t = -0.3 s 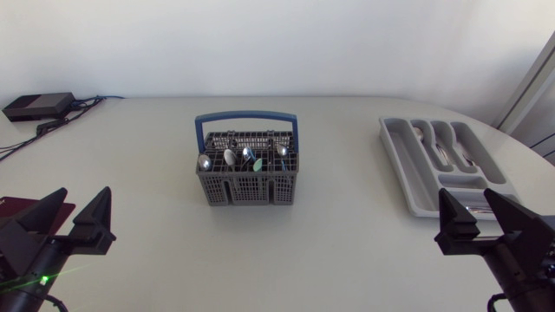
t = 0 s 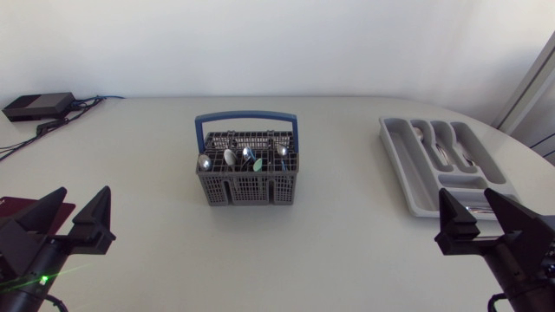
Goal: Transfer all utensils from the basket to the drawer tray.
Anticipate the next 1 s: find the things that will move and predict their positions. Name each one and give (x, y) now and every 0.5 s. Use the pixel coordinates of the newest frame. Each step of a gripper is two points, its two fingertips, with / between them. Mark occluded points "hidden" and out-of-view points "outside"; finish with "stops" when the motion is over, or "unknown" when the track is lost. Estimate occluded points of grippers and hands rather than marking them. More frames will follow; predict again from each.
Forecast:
robot's left gripper: (65, 188)/(113, 187) (80, 160)/(125, 160) (124, 144)/(162, 144)
robot's right gripper: (437, 191)/(485, 192) (435, 173)/(482, 174) (410, 163)/(456, 161)

